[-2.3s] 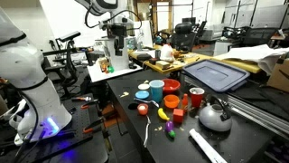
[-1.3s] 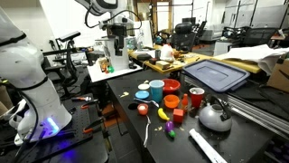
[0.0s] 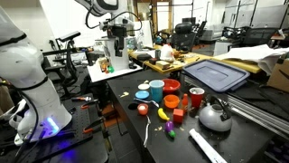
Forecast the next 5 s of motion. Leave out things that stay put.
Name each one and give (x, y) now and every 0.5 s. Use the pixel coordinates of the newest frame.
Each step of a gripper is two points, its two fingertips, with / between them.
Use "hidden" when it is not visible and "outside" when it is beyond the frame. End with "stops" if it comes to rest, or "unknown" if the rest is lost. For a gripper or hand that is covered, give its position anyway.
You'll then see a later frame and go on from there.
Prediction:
gripper: (121, 57)/(117, 56) (119, 59)/(117, 58) (120, 66)/(119, 64) (121, 72)/(120, 69) (124, 77)/(123, 74) (128, 80)/(127, 76) (133, 81)/(132, 77) (135, 83)/(135, 80) (136, 84)/(137, 80) (140, 84)/(141, 79) (142, 86)/(143, 82)

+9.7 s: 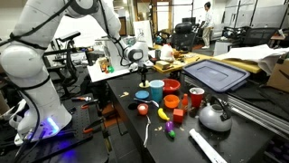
small pale yellow plate: (144, 85) (144, 85) (136, 87) (130, 90) (125, 92) (120, 94) (118, 94) (118, 93) (120, 92) stops
gripper: (144, 86)/(145, 85) (144, 86)/(144, 86) (136, 88)/(136, 88) (128, 91)/(128, 90) (122, 92)/(122, 92) (118, 94)/(118, 94) (116, 95)/(117, 95) (116, 96)/(118, 94) (120, 92)/(123, 88) stops

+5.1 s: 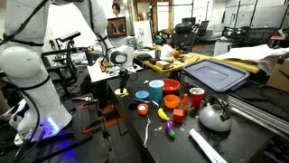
gripper: (122, 93)/(124, 88) (122, 93)/(124, 88) (122, 93)/(124, 88) (123, 93)/(125, 88) (122, 93)/(124, 89) (121, 93)/(123, 89) (120, 93)/(123, 89) (120, 93)/(122, 90) (119, 92)/(121, 88) (119, 91)/(122, 87) (117, 94)/(119, 90)

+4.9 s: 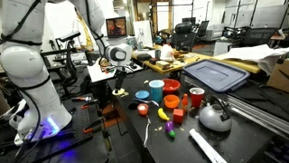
small pale yellow plate: (118, 92) (118, 91) (117, 90) (115, 89) (114, 88) stops
gripper: (117, 93)/(119, 90) (116, 96)/(118, 93) (116, 95)/(117, 91) (115, 92)/(115, 89) (114, 92)/(114, 87) (113, 90)/(113, 86) (114, 89)/(113, 85) (116, 90)/(116, 84) (117, 87)/(116, 80) stops

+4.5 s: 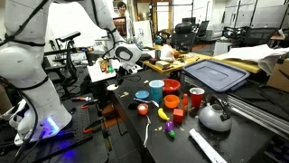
gripper: (116, 86)/(115, 79) (116, 87)/(115, 79) (117, 87)/(117, 80) (117, 90)/(118, 82) (110, 90)/(113, 81) (108, 92)/(110, 83) (108, 95)/(110, 85) (110, 95)/(112, 85) (110, 94)/(112, 84) (110, 91)/(111, 84) (109, 89)/(110, 87)

